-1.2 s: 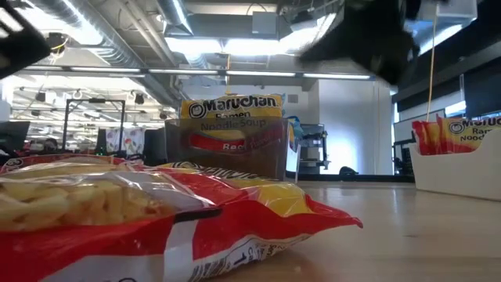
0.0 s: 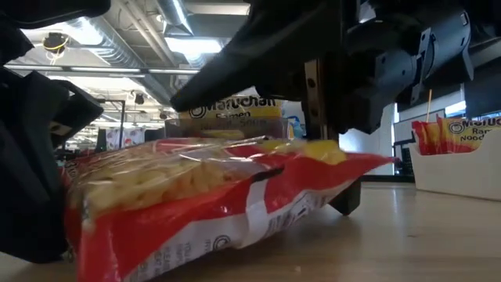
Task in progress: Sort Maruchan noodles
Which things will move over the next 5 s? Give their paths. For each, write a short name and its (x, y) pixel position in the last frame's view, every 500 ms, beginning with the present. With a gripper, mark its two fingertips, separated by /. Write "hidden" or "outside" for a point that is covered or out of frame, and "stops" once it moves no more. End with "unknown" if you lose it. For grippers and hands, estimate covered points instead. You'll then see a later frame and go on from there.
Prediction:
red and yellow ramen packet: (210, 199) (236, 163) (343, 65) (441, 48) (478, 75) (495, 116) (497, 142) (496, 146) stops
left gripper: (69, 244)/(61, 252) (128, 226)/(110, 241) outside outside outside (34, 149)/(23, 164) (38, 149)/(26, 164) (85, 128)/(59, 150) (147, 62)/(112, 99) (174, 49)/(132, 85) (149, 60)/(110, 99)
right gripper: (173, 105)/(346, 215) (152, 100)/(323, 190) outside (421, 6)/(442, 16) outside outside outside outside outside (429, 0)/(449, 25) (408, 6)/(427, 49)

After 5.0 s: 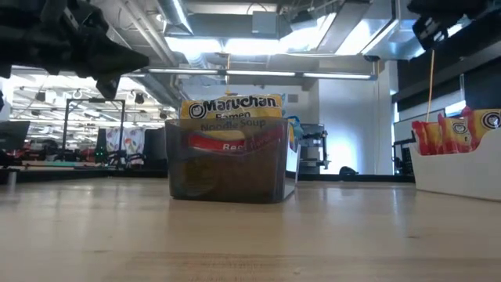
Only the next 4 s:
left gripper: (149, 60)/(110, 99) (143, 62)/(104, 100) (135, 68)/(99, 101) (132, 71)/(97, 102) stops
right gripper: (408, 6)/(427, 49) (403, 38)/(427, 81) (399, 55)/(427, 99) (398, 61)/(427, 105) stops

